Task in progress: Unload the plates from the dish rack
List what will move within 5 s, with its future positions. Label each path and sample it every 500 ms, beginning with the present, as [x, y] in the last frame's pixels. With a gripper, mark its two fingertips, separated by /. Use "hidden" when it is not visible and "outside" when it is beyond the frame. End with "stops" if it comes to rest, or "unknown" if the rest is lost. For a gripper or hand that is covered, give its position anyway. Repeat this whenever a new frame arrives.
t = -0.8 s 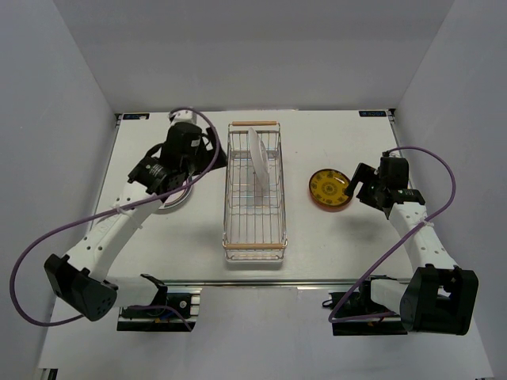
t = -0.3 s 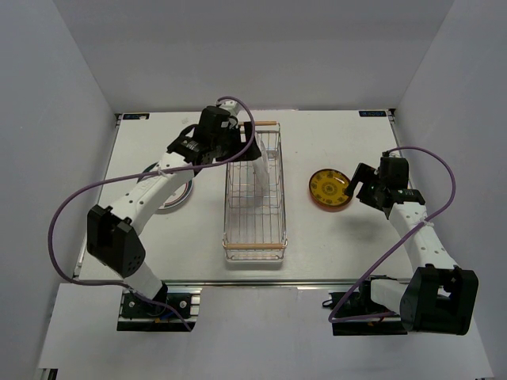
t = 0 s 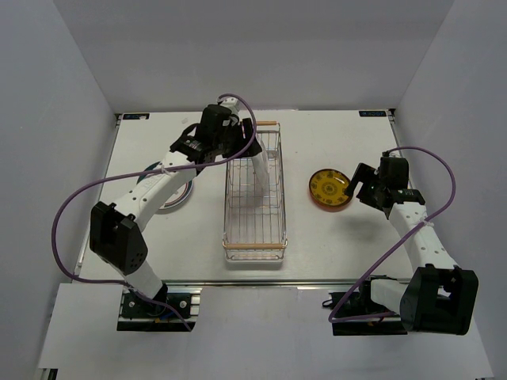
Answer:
white patterned plate: [259, 159] [259, 159] [260, 160] [262, 159] [260, 157] [246, 141] [201, 144] [170, 168] [162, 178] [164, 184] [163, 187]
robot's left gripper: [245, 150]/[261, 149] [250, 148]/[258, 147] [256, 147]/[258, 147] [260, 147]/[261, 147] [260, 148]/[261, 148] [245, 130]/[246, 130] [201, 126]/[202, 126] [178, 162]/[179, 162] [177, 168]/[179, 167] [171, 174]/[186, 171] [153, 166]/[179, 154]

